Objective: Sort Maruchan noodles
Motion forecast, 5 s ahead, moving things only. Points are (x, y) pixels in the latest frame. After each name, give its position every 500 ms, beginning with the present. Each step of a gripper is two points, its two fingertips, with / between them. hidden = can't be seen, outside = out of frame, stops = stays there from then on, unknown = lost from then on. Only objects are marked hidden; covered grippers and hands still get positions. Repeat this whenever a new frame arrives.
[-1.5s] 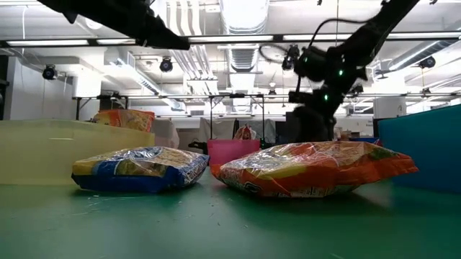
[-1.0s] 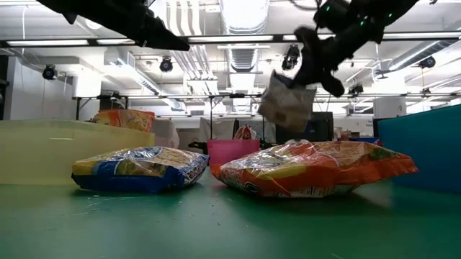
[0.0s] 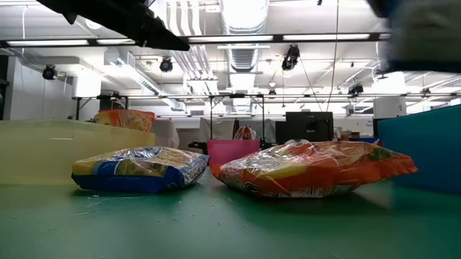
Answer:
red noodle packet: hidden hidden hidden hidden hidden hidden hidden hidden hidden (317, 127) (267, 80)
robot's right gripper: outside outside outside outside (357, 46)/(365, 60) (331, 115)/(338, 119) (346, 137)/(352, 136) (353, 159)/(360, 157) (351, 159)/(351, 159) (312, 118)/(312, 118) (265, 63)/(265, 63)

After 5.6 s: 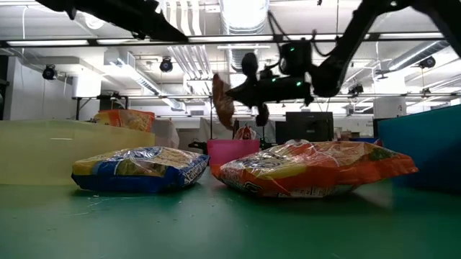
red noodle packet: (223, 101) (207, 121) (210, 120) (214, 133) stops
robot's left gripper: (184, 39)/(186, 39) (176, 40)/(177, 40) (175, 44)/(176, 44) (175, 45)/(176, 45) (175, 46)/(176, 46) (175, 46)/(176, 46) (175, 47)/(176, 46) (175, 47)/(176, 47) (165, 48)/(166, 48) (147, 27)/(148, 25) (145, 27)/(146, 26)
robot's right gripper: (226, 94)/(226, 94) (212, 115)/(212, 115) (215, 112)/(215, 112) (219, 125)/(219, 125) (220, 128)/(220, 128) (219, 128)/(219, 128) (216, 124)/(221, 128) (221, 122)/(229, 127) (209, 96)/(217, 101) (201, 77)/(213, 85) (204, 105)/(217, 108)

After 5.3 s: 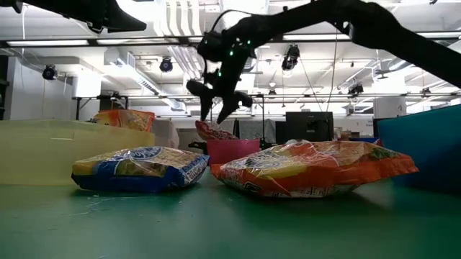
red noodle packet: (216, 135) (216, 135) (214, 125) (203, 113) (214, 115) (222, 129) (224, 138) stops
robot's left gripper: (144, 28)/(145, 27) (144, 28)/(145, 27) (144, 30)/(145, 29) (137, 30)/(138, 28) (130, 25)/(131, 24) (130, 24)/(131, 23) (131, 25)/(132, 24) (132, 27)/(133, 26) stops
robot's right gripper: (206, 120)/(220, 122) (211, 127)/(220, 127) (209, 112)/(209, 112) (200, 98)/(200, 98) (210, 91)/(210, 91) (222, 106)/(222, 106) (210, 94)/(210, 94) (216, 97)/(216, 97) (219, 102)/(224, 103) (218, 112)/(224, 106) (214, 137)/(222, 129)

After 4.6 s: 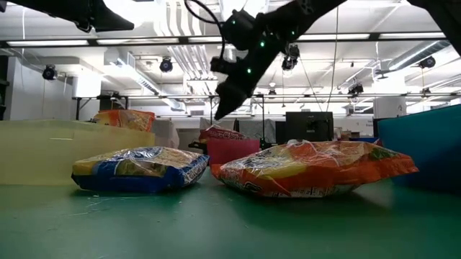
red noodle packet: (224, 138) (223, 140) (222, 140) (220, 135) (218, 123) (219, 126) (215, 135) stops
robot's left gripper: (134, 29)/(134, 28) (134, 29)/(135, 28) (134, 29)/(135, 28) (134, 29)/(135, 28) (134, 29)/(135, 28) (134, 27)/(135, 26) (135, 28)/(136, 27) (135, 28)/(136, 27) (139, 32)/(140, 31) (158, 41)/(159, 40) (184, 61)/(186, 58)
robot's right gripper: (218, 118)/(224, 111) (213, 139)/(221, 131) (218, 138)/(222, 135) (217, 117)/(217, 117) (223, 108)/(223, 108) (223, 109)/(223, 109) (217, 121)/(217, 121) (216, 123)/(218, 124) (215, 120)/(225, 124) (234, 95)/(243, 98) (267, 75)/(274, 78)

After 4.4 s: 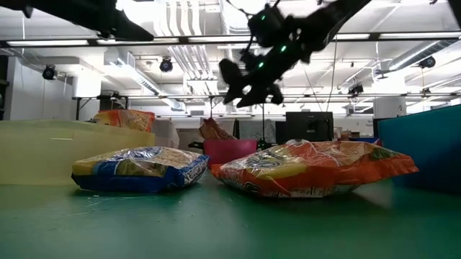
robot's left gripper: (153, 39)/(154, 39) (179, 58)/(181, 56) (186, 91)/(196, 82) (199, 121)/(215, 110) (204, 131)/(219, 120) (205, 128)/(214, 124) (217, 108)/(218, 108) (220, 103)/(220, 104) (212, 116)/(220, 115) (204, 127)/(221, 123) (199, 122)/(215, 120)
robot's right gripper: (228, 101)/(238, 105) (262, 77)/(269, 81) (279, 68)/(285, 70) (282, 76)/(287, 77) (282, 77)/(287, 77) (282, 77)/(287, 77) (282, 77)/(287, 77) (283, 79)/(288, 79) stops

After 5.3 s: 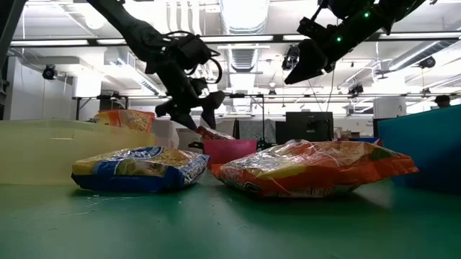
red noodle packet: (215, 137) (215, 136) (214, 135) (212, 135) (219, 135) (230, 134) (234, 135) (229, 138) stops
pink plastic bin: (230, 153) (228, 153) (225, 153) (225, 153) (225, 153) (225, 153) (221, 153) (215, 153) stops
robot's left gripper: (198, 129)/(214, 127) (201, 130)/(209, 129) (210, 113)/(211, 113) (207, 100)/(207, 100) (196, 129)/(196, 129) (231, 127)/(231, 127) (249, 139)/(249, 139) (236, 136)/(236, 136) (237, 120)/(237, 120) (233, 130)/(233, 130) (229, 85)/(229, 85)

